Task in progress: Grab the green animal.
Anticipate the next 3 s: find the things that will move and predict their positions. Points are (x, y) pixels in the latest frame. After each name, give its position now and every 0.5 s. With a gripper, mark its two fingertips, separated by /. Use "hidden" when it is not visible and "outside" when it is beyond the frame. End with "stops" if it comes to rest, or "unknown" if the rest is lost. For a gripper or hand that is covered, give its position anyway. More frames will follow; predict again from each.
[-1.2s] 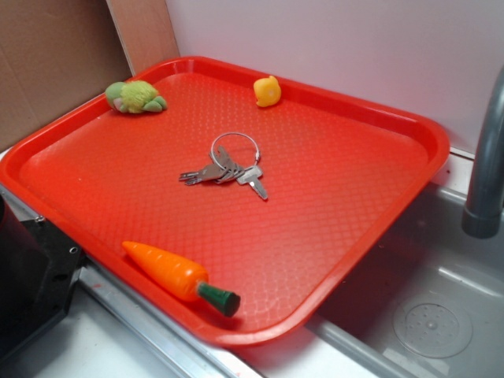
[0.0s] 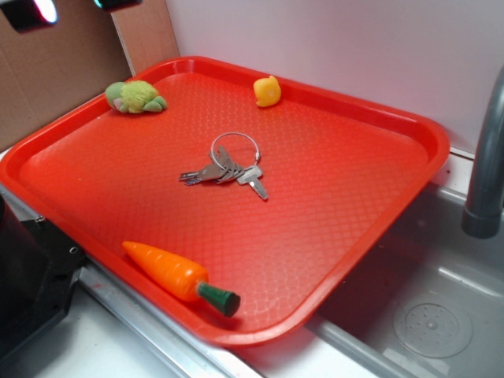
green plush animal: (135, 97) (135, 97) (135, 97) (138, 97) (141, 85) (144, 68) (146, 52)
robot's right gripper: (57, 39)/(122, 23) (87, 81)/(137, 56) (105, 99)/(143, 73) (110, 113)/(145, 90) (122, 112)/(146, 97) (115, 84)/(145, 73) (148, 61)/(183, 55)

